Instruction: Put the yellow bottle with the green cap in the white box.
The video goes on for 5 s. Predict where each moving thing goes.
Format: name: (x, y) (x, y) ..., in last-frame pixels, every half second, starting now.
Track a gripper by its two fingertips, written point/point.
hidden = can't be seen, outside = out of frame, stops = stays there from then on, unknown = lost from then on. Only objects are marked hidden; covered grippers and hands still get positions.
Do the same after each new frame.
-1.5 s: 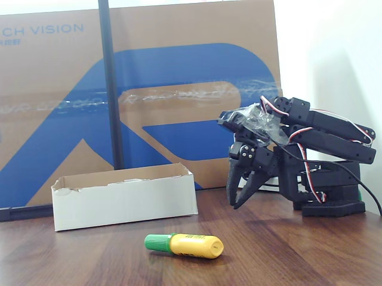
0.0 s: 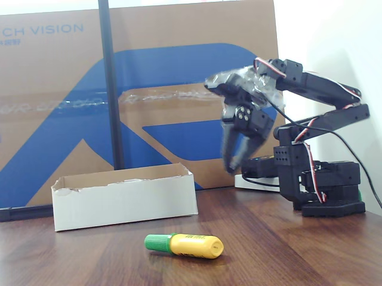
yellow bottle with green cap: (184, 245) (184, 245) (184, 245) (184, 246) (184, 246) (184, 247) (184, 247) (184, 247) (190, 244) (189, 226) (175, 187)
black robot gripper: (228, 171)/(232, 173) (210, 183)/(224, 191) (192, 195)/(216, 209) (189, 209)/(216, 220) (191, 222)/(218, 229) (192, 235)/(220, 238) (177, 237)/(208, 239) (162, 239)/(196, 240) (164, 244)/(192, 239) (170, 230)/(188, 224) (161, 188)/(178, 191)

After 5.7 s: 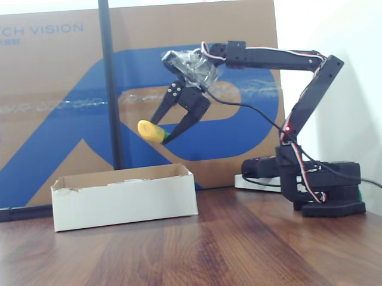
yellow bottle with green cap: (155, 132) (165, 132) (153, 141) (141, 150) (133, 155) hidden hidden hidden hidden hidden hidden
black robot gripper: (149, 128)/(164, 144) (165, 132)/(177, 142) (152, 141)/(165, 150) (139, 149)/(153, 157) (136, 152)/(148, 159) (148, 148)/(154, 152) (166, 146)/(169, 149) (189, 145)/(191, 149) (204, 162)/(206, 166) (217, 183)/(220, 187) (230, 204)/(234, 208)

